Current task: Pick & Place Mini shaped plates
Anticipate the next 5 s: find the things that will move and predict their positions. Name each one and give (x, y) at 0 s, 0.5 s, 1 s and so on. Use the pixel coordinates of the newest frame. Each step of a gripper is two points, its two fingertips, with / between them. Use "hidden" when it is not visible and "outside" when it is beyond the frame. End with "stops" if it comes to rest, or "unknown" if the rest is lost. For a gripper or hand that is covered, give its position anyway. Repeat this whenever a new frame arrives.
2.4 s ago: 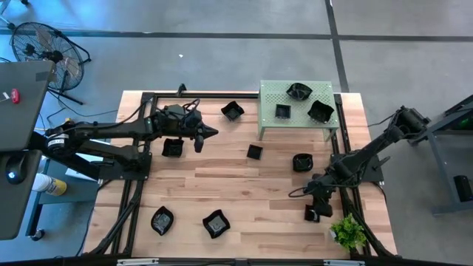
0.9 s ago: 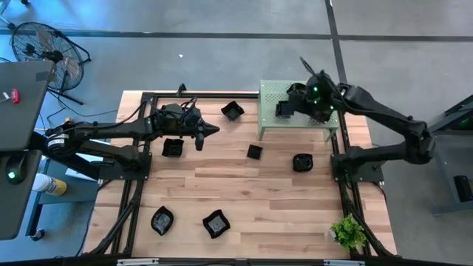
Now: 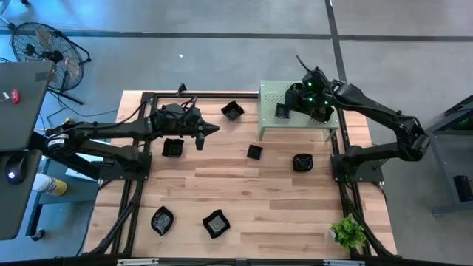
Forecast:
black flared square bowl: (173, 148) (173, 148) (173, 148) (173, 148) (173, 148) (173, 148) (173, 148) (174, 148) (174, 148) (180, 148) (201, 154)
robot's left gripper: (219, 128)/(219, 128) (214, 125)/(214, 125) (191, 122)/(191, 122) (176, 130)/(177, 133) (179, 133)/(179, 138) (175, 140)/(175, 141) (191, 139)/(191, 139) (180, 135)/(181, 137) (177, 134)/(178, 140) (177, 141)/(177, 141) (201, 143)/(201, 143)
robot's right gripper: (288, 109)/(290, 109) (281, 114)/(281, 114) (275, 116)/(275, 116) (275, 119)/(275, 118) (274, 118)/(274, 118) (274, 118)/(274, 118) (275, 118)/(276, 118) (277, 118)/(277, 118) (277, 118)/(277, 118) (276, 117)/(277, 117) (280, 118)/(280, 118)

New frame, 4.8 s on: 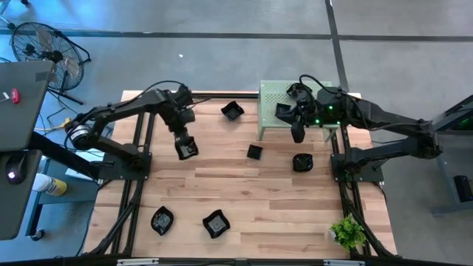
black flared square bowl: (186, 149) (223, 163) (242, 172) (242, 173) (241, 173) (241, 173) (241, 173) (240, 170) (240, 166) (262, 149) (301, 123)
robot's left gripper: (186, 138)/(186, 138) (219, 153)/(219, 153) (235, 163)/(235, 163) (232, 162)/(235, 164) (222, 141)/(222, 141) (203, 138)/(203, 138) (200, 138)/(200, 138) stops
robot's right gripper: (278, 118)/(278, 117) (283, 118)/(283, 118) (283, 118)/(283, 118) (283, 118)/(283, 118) (269, 138)/(270, 138) (255, 154)/(256, 154) (251, 167)/(254, 163) (249, 169)/(251, 167) (247, 167)/(247, 167) (268, 149)/(268, 149) (311, 121)/(311, 121)

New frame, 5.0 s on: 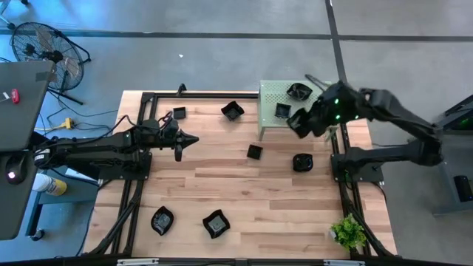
black flared square bowl: (301, 123) (321, 109) (320, 109) (320, 110) (320, 110) (319, 110) stops
robot's right gripper: (311, 121)/(311, 121) (330, 104)/(330, 104) (328, 101)/(329, 101) (329, 104)/(329, 103) (327, 104)/(330, 101) (327, 102)/(327, 102) (329, 100)/(329, 100) (326, 108)/(326, 107) (324, 108)/(328, 107) (307, 127)/(307, 127) (309, 125)/(309, 125)

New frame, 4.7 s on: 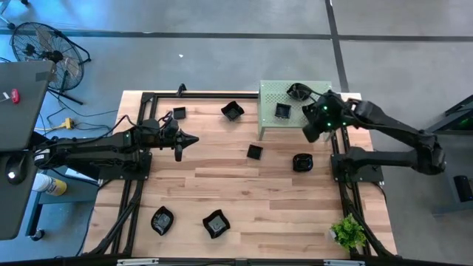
black leaf-shaped bowl: (162, 221) (162, 221) (162, 221) (162, 221) (162, 221) (163, 222) (179, 199) (196, 176) (219, 139) (227, 134) (227, 133)
robot's left gripper: (199, 139)/(199, 139) (198, 140)/(198, 140) (189, 158)/(189, 158) (173, 187)/(173, 187) (160, 203)/(163, 206) (159, 209)/(161, 212) (162, 213)/(162, 213) (187, 170)/(187, 170) (211, 135)/(211, 135) (217, 131)/(217, 131) (218, 130)/(218, 130)
robot's right gripper: (307, 128)/(308, 128) (308, 124)/(308, 123) (295, 133)/(295, 133) (293, 134)/(293, 134) (293, 135)/(293, 135) (291, 133)/(291, 133) (290, 132)/(290, 132) (288, 129)/(288, 129) (264, 136)/(265, 135) (242, 130)/(244, 128) (236, 129)/(237, 129)

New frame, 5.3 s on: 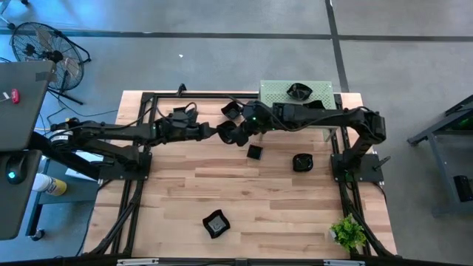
black leaf-shaped bowl: (228, 132) (240, 120) (286, 87) (298, 88) (298, 90) stops
robot's left gripper: (219, 130)/(219, 130) (218, 128)/(220, 128) (215, 124)/(217, 125) (216, 127)/(217, 127) (216, 128)/(216, 128) (214, 123)/(214, 123) (207, 120)/(207, 120) (208, 122)/(208, 122) stops
robot's right gripper: (237, 129)/(237, 129) (250, 115)/(250, 115) (295, 81)/(295, 81) (304, 78)/(304, 78) (305, 81)/(306, 80) (302, 82)/(303, 80) (277, 102)/(277, 102) (265, 144)/(265, 144) (259, 153)/(264, 154) (259, 156)/(261, 156) (258, 156)/(258, 156)

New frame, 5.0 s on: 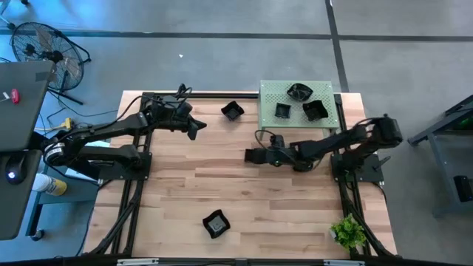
small black square dish: (251, 156) (251, 156) (251, 156) (250, 154) (252, 147) (271, 122) (280, 111) stops
robot's left gripper: (206, 125)/(206, 125) (206, 125)/(206, 125) (206, 125)/(206, 125) (206, 125)/(206, 125) (206, 125)/(206, 125) (206, 125)/(206, 125) (206, 125)/(206, 125) (206, 125)/(206, 125) (206, 125)/(206, 125) (207, 135)/(207, 135) (208, 148)/(208, 148)
robot's right gripper: (258, 156)/(258, 156) (263, 151)/(264, 151) (254, 157)/(258, 157) (255, 158)/(255, 158) (255, 149)/(255, 149) (273, 122)/(273, 122) (290, 111)/(290, 111) (288, 111)/(291, 112) (280, 118)/(280, 118) (270, 129)/(270, 129) (270, 129)/(270, 129)

